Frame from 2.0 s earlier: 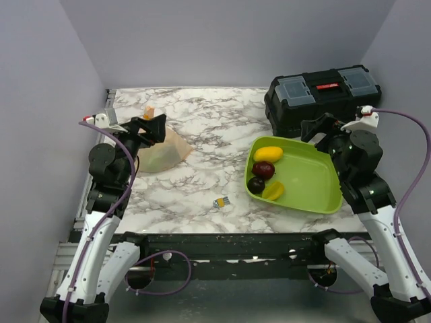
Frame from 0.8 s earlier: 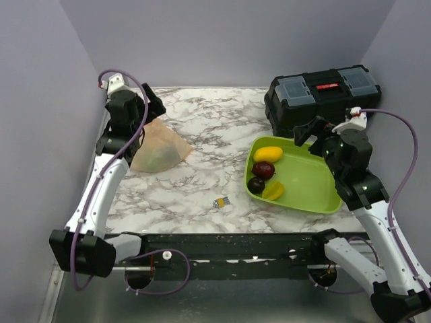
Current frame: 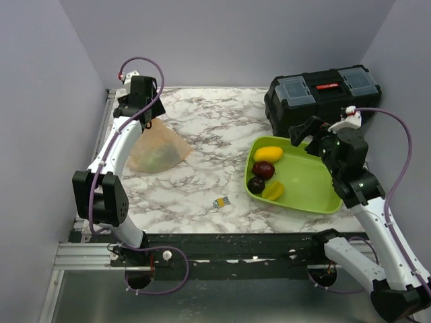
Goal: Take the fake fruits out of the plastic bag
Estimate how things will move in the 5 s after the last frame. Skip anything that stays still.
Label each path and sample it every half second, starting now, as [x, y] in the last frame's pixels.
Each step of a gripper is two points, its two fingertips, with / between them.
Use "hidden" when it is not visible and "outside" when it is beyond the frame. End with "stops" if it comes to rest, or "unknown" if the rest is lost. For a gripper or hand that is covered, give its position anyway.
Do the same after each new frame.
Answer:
translucent orange plastic bag: [158, 147] [159, 147] [176, 150] [187, 154] [197, 158] [196, 159] [195, 162] [198, 160] [206, 149] [212, 148] [214, 156]
robot's left gripper: [137, 117]/[155, 110] [151, 113]/[151, 112] [182, 124]/[182, 124] [198, 132]/[198, 132] [201, 133]/[201, 133] [204, 136]/[204, 136] [206, 139]/[206, 139] [195, 137]/[213, 141] [170, 117]/[193, 118] [183, 131]/[200, 131] [194, 142]/[208, 142]
robot's right gripper: [292, 128]/[314, 135] [291, 129]/[313, 136] [275, 135]/[296, 139] [258, 139]/[275, 142] [226, 132]/[239, 136] [205, 135]/[213, 138] [203, 138]/[207, 139] [206, 135]/[206, 135] [207, 125]/[207, 125] [214, 149]/[214, 149] [217, 147]/[217, 147]

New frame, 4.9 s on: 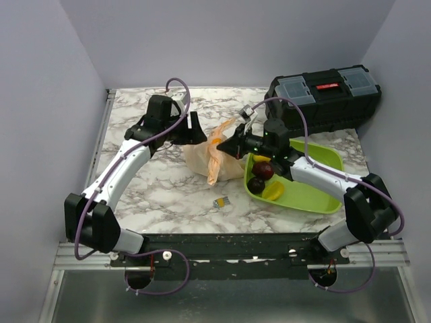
robot's left gripper: [192, 138]/[206, 138] [198, 142]/[210, 143] [201, 143]/[201, 143] [188, 133]/[189, 133] [206, 144]/[219, 147] [212, 147]/[214, 148] [194, 138]/[194, 138] [200, 138]/[200, 138] [200, 139]/[201, 139] [200, 139]/[201, 139] [185, 132]/[185, 132]
robot's right gripper: [217, 147]/[217, 147] [217, 147]/[217, 147] [222, 150]/[222, 150] [238, 157]/[238, 157] [234, 158]/[234, 158] [234, 159]/[234, 159] [236, 157]/[236, 157] [222, 145]/[225, 144] [208, 155]/[214, 150] [216, 150]/[218, 148] [234, 153]/[234, 153]

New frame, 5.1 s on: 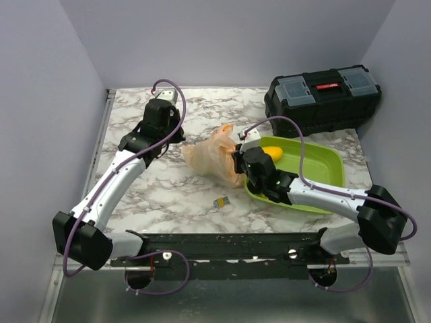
translucent orange plastic bag: [215, 157] [209, 163] [209, 164] [209, 162] [207, 159] [202, 159] stops
robot's left gripper: [184, 131]/[184, 131] [203, 139]/[217, 143] [206, 144]/[217, 148] [210, 146]/[210, 146] [190, 135]/[190, 135] [188, 134]/[188, 134] [193, 135]/[193, 135] [193, 136]/[193, 136] [189, 135]/[189, 135] [182, 132]/[185, 131] [187, 131]/[204, 135]
robot's right gripper: [233, 153]/[233, 153] [221, 159]/[221, 159] [224, 157]/[224, 157] [223, 154]/[225, 154] [237, 150]/[237, 150] [225, 150]/[236, 148] [211, 144]/[220, 140] [213, 149]/[221, 146] [227, 151]/[227, 151] [236, 147]/[236, 147] [233, 148]/[233, 148]

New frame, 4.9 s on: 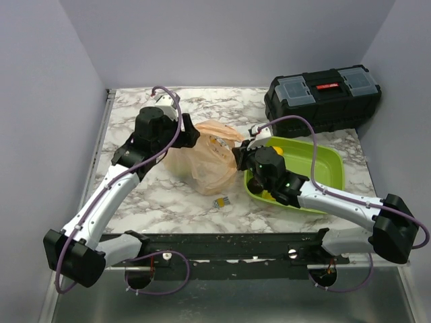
translucent orange plastic bag: [203, 157] [204, 162] [205, 163] [202, 162] [205, 161] [207, 139] [205, 127] [202, 133] [201, 144] [202, 147] [203, 153]
robot's left gripper: [183, 131]/[199, 133] [208, 122]/[228, 132] [212, 129]/[234, 145] [207, 130]/[230, 147] [207, 122]/[219, 128] [183, 98]/[184, 98] [172, 71]/[172, 71] [184, 169]/[187, 169] [171, 159]/[192, 165] [183, 158]/[207, 162] [185, 169]/[200, 171]
robot's right gripper: [233, 148]/[233, 148] [235, 147]/[235, 147] [237, 149]/[237, 149] [235, 150]/[235, 150] [233, 152]/[233, 152] [233, 110]/[233, 110] [224, 76]/[224, 76] [233, 149]/[235, 148] [228, 159]/[245, 153] [218, 136]/[239, 137] [222, 171]/[234, 171]

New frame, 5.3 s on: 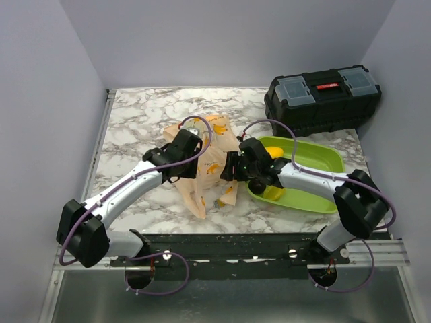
translucent orange plastic bag: [204, 157] [204, 157] [204, 156] [200, 155] [197, 157] [193, 160] [190, 164] [187, 164] [185, 160] stops
robot's left gripper: [185, 171]/[194, 172] [190, 176]/[210, 180] [198, 181]/[198, 181] [188, 166]/[189, 166] [183, 166]/[183, 166] [187, 168]/[187, 168] [186, 174]/[186, 174] [183, 179]/[183, 179] [182, 180]/[182, 180] [176, 181]/[190, 183] [182, 192]/[196, 193]
robot's right gripper: [222, 176]/[233, 175] [220, 175]/[231, 174] [217, 183]/[228, 181] [221, 178]/[227, 176] [219, 179]/[229, 176] [198, 174]/[206, 171] [189, 194]/[195, 191] [191, 172]/[199, 170] [195, 133]/[206, 133] [189, 163]/[200, 159] [185, 170]/[195, 167]

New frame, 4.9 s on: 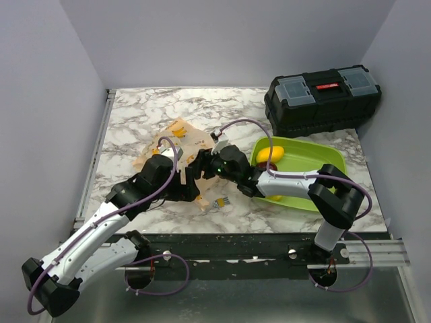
translucent orange plastic bag: [182, 160] [182, 162] [184, 164] [189, 166] [190, 163] [192, 158] [190, 152] [198, 156] [206, 176] [212, 188] [214, 185]
robot's left gripper: [180, 190]/[199, 192] [180, 189]/[180, 189] [174, 187]/[186, 189] [168, 157]/[193, 161] [181, 190]/[198, 189] [176, 177]/[176, 177] [156, 153]/[156, 153] [167, 151]/[167, 151] [162, 174]/[185, 178] [175, 196]/[195, 198] [185, 204]/[191, 204]
robot's right gripper: [184, 169]/[194, 166] [194, 181]/[205, 177] [186, 168]/[197, 164] [186, 168]/[197, 164] [186, 168]/[197, 165] [197, 159]/[210, 157] [216, 114]/[232, 113] [209, 125]/[228, 119] [193, 175]/[204, 165] [192, 202]/[204, 191] [193, 187]/[208, 179]

